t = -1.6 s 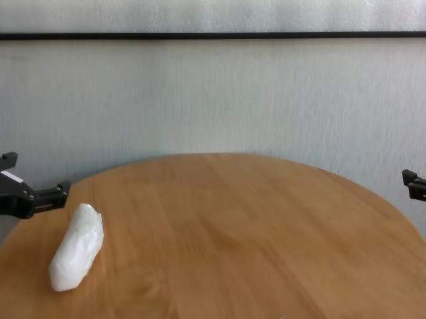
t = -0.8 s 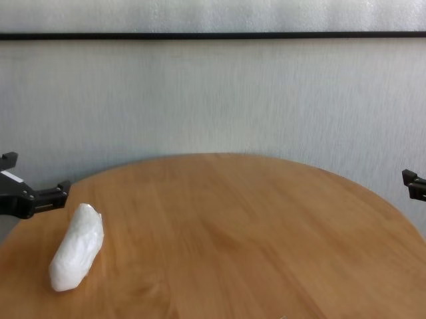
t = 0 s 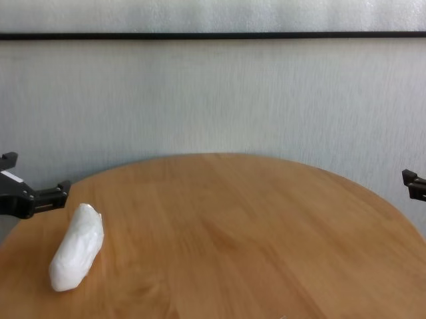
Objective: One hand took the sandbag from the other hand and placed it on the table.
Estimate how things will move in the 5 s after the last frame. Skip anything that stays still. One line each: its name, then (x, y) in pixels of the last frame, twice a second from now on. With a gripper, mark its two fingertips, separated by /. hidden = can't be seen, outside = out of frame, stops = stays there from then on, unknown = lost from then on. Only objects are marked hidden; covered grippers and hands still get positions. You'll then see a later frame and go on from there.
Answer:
robot's left gripper: (23, 149)/(72, 175) (23, 149)/(72, 175) (23, 149)/(72, 175) (23, 149)/(72, 175) (18, 148)/(68, 173) (10, 157)/(61, 179) (14, 179)/(66, 195) (20, 200)/(72, 214) (32, 211)/(85, 222) (38, 216)/(90, 227) (43, 220)/(94, 231)

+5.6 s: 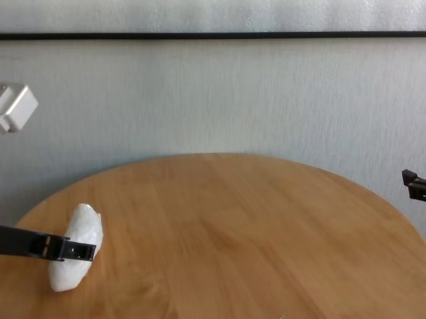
robot's left gripper: (45, 231)/(95, 242) (47, 234)/(97, 245) (49, 238)/(99, 250) (52, 242)/(100, 255) (53, 246)/(102, 258) (54, 246)/(102, 258) (51, 246)/(100, 258) (50, 247)/(99, 258) (54, 247)/(98, 258) (61, 248)/(92, 256) (65, 249)/(88, 254)

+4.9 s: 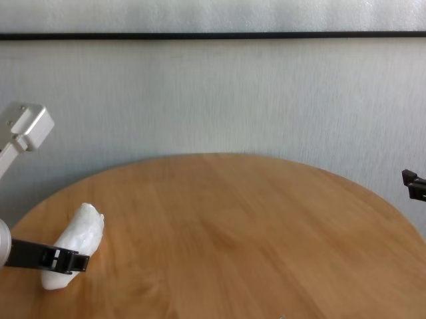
white plastic-wrapped sandbag: (75, 247) (75, 246) (75, 246) (75, 246) (75, 246) (75, 246) (75, 246) (75, 246) (77, 245) (80, 241) (93, 224)
robot's left gripper: (65, 249)/(88, 255) (66, 249)/(86, 254) (67, 250)/(85, 254) (67, 250)/(85, 254) (67, 250)/(85, 254) (67, 250)/(85, 254) (67, 250)/(85, 254) (67, 250)/(85, 254) (67, 249)/(85, 254) (73, 241)/(91, 246) (85, 225)/(103, 231)

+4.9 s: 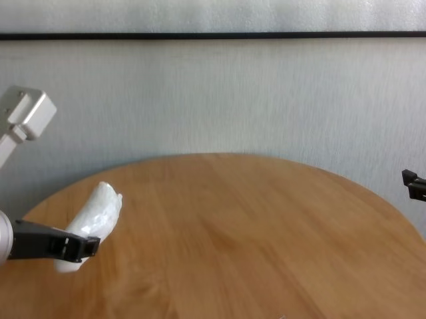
white plastic-wrapped sandbag: (90, 228) (105, 211) (125, 196) (141, 178) (164, 156) (180, 144) (203, 132) (219, 128) (236, 123) (244, 122) (245, 123)
robot's left gripper: (83, 229)/(100, 234) (97, 211)/(115, 218) (113, 196)/(130, 203) (131, 174)/(147, 182) (150, 155)/(166, 164) (167, 140)/(184, 150) (193, 126)/(210, 138) (214, 120)/(230, 135) (225, 117)/(241, 133) (229, 116)/(245, 132) (230, 117)/(246, 133)

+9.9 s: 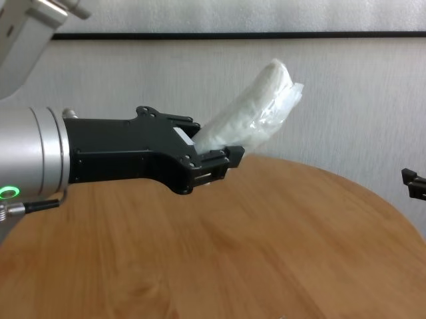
robot's right gripper: (405, 175)/outside (408, 166)/outside (414, 141)/outside (415, 118)/outside (402, 98)/outside (382, 79)/(412, 100) (349, 85)/(380, 109) (327, 83)/(361, 110) (315, 75)/(349, 111) (298, 77)/(330, 118) (280, 79)/(315, 119)

